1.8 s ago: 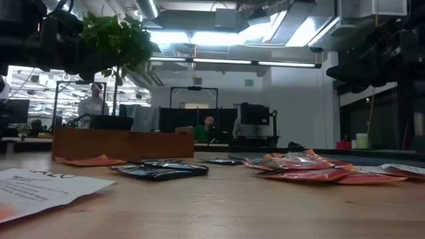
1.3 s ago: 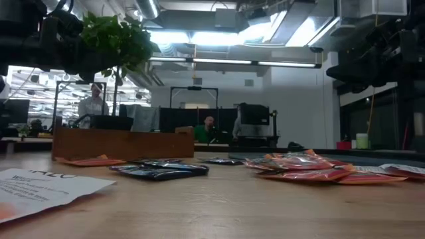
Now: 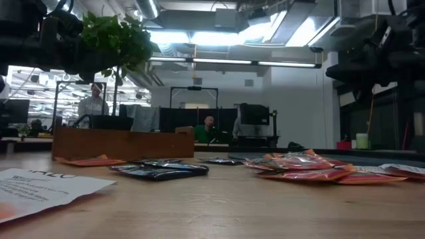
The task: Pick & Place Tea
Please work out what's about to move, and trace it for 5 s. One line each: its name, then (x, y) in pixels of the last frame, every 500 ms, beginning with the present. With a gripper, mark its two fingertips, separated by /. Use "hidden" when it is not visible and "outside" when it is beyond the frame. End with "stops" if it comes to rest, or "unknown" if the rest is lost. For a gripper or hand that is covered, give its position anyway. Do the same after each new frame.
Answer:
orange tea packet: (302, 161) (302, 161) (302, 161) (302, 161) (302, 161) (302, 161) (302, 161) (302, 161) (299, 159) (291, 152) (267, 124)
robot's right gripper: (328, 72)/(327, 74) (321, 57)/(321, 59) (318, 90)/(318, 91) (316, 121)/(315, 124) (309, 131)/(310, 138) (309, 148)/(310, 155) (313, 153)/(312, 160) (312, 154)/(311, 161) (307, 157)/(307, 158) (301, 144)/(301, 144) (269, 109)/(269, 110)

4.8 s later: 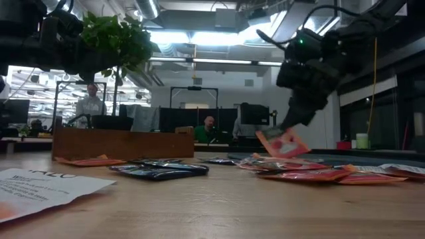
orange tea packet: (283, 143) (244, 96) (222, 56) (208, 59) (195, 62) (180, 55) (171, 45) (170, 40) (169, 36) (169, 36) (166, 46)
robot's left gripper: (121, 61)/(121, 61) (121, 61)/(121, 61) (121, 61)/(121, 61) (122, 54)/(122, 53) (127, 54)/(127, 52) (150, 40)/(150, 35) (157, 31)/(157, 25) (160, 34)/(159, 29) (165, 28)/(165, 24) (166, 25)/(166, 22) (164, 33)/(164, 32)
robot's right gripper: (281, 126)/(281, 126) (249, 77)/(249, 77) (232, 44)/(232, 44) (222, 39)/(222, 39) (207, 50)/(207, 50) (192, 39)/(192, 39) (186, 38)/(186, 38) (184, 29)/(184, 29) (184, 26)/(184, 26) (184, 26)/(184, 26) (185, 30)/(186, 31)

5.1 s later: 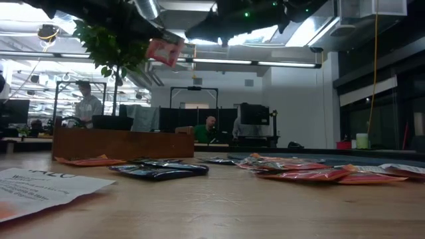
orange tea packet: (165, 48) (141, 62) (142, 82) (153, 100) (161, 115) (162, 123) (163, 125) (164, 126) (162, 130) stops
robot's left gripper: (162, 35)/(162, 35) (137, 49)/(137, 49) (133, 74)/(133, 74) (154, 88)/(154, 88) (160, 102)/(160, 102) (158, 111)/(158, 111) (160, 109)/(160, 109) (161, 113)/(161, 113) (160, 115)/(161, 115) (161, 113)/(165, 111) (170, 73)/(171, 70)
robot's right gripper: (187, 38)/(188, 40) (200, 71)/(202, 73) (199, 70)/(200, 72) (198, 68)/(200, 70) (198, 68)/(200, 70) (198, 68)/(200, 70) (198, 68)/(200, 70) (198, 68)/(200, 70) (198, 68)/(200, 70) (199, 69)/(201, 71) (208, 88)/(209, 90)

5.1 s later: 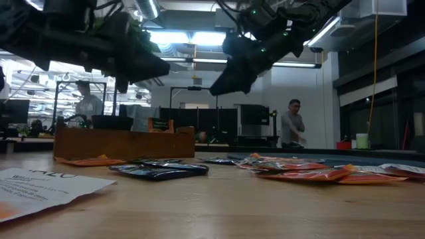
shiny pink tea packet: (266, 164) (266, 164) (266, 164) (266, 164) (266, 164) (266, 164) (266, 164) (266, 164) (261, 164) (254, 164) (249, 164)
robot's left gripper: (170, 71)/(171, 66) (156, 85)/(154, 79) (154, 76)/(152, 71) (146, 74)/(144, 69) stops
robot's right gripper: (212, 93)/(213, 96) (236, 106)/(237, 111) (275, 122)/(276, 126) (304, 159)/(308, 163) (300, 156)/(310, 168) (292, 149)/(301, 162) (295, 149)/(304, 163) (291, 160)/(300, 172) (287, 163)/(291, 169) (283, 161)/(287, 167) (276, 153)/(284, 166)

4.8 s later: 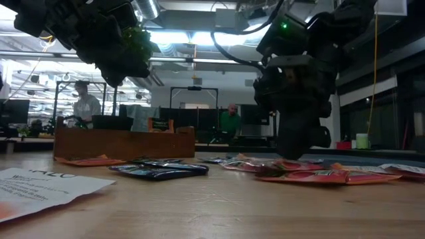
orange tea packet: (290, 165) (288, 164) (288, 164) (288, 164) (288, 164) (288, 164) (288, 164) (288, 164) (288, 164) (288, 164) (274, 153)
robot's left gripper: (148, 73)/(146, 69) (148, 74)/(146, 68) (148, 74)/(146, 68) (173, 80)/(171, 76) (204, 120)/(202, 122) (227, 107)/(224, 114) (231, 132)/(223, 147) (255, 136)/(249, 153) (259, 156)/(248, 173) (265, 152)/(257, 168) (264, 161)/(261, 168)
robot's right gripper: (278, 155)/(284, 165) (276, 153)/(285, 166) (291, 153)/(300, 169) (289, 153)/(298, 168) (291, 153)/(299, 169) (293, 140)/(299, 157) (295, 112)/(302, 122) (312, 135)/(318, 143) stops

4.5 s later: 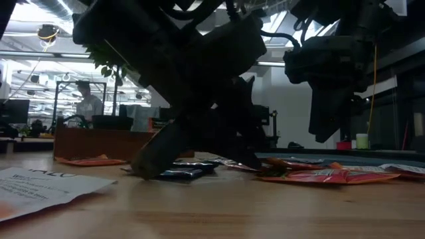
orange tea packet: (288, 164) (274, 153) (260, 142) (246, 131) (180, 73) (156, 58) (160, 34) (173, 21) (188, 16) (204, 8) (218, 4)
robot's left gripper: (265, 152)/(257, 168) (264, 161)/(261, 168) (257, 157)/(257, 157) (226, 111)/(226, 111) (159, 54)/(159, 54) (137, 48)/(137, 48) (138, 16)/(138, 16) (158, 1)/(158, 1) (171, 6)/(171, 6) outside outside
robot's right gripper: (312, 135)/(319, 142) (311, 134)/(317, 142) (312, 134)/(317, 142) (311, 134)/(317, 142) (306, 133)/(309, 139) (244, 51)/(244, 76) (221, 12)/(219, 39) (219, 9)/(215, 38) (220, 11)/(217, 38) (224, 4)/(218, 33) outside/(220, 14)

